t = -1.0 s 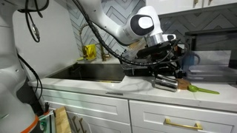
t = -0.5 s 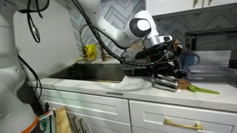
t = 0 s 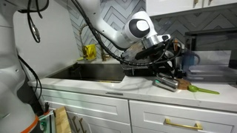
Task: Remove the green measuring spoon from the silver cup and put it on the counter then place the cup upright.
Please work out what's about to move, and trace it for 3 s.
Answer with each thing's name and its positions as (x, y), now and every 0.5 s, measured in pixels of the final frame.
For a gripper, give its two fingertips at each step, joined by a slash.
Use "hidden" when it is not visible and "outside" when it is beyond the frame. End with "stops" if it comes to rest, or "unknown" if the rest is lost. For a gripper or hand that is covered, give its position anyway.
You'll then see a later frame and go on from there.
silver cup: (166, 82) (166, 81) (165, 78) (163, 77) (156, 76) stops
gripper: (173, 78)/(163, 80) (173, 76)/(167, 77) (174, 75)/(172, 76) (171, 74)/(169, 74) (163, 76)/(161, 76) (165, 67)/(153, 67) (161, 51)/(145, 52)

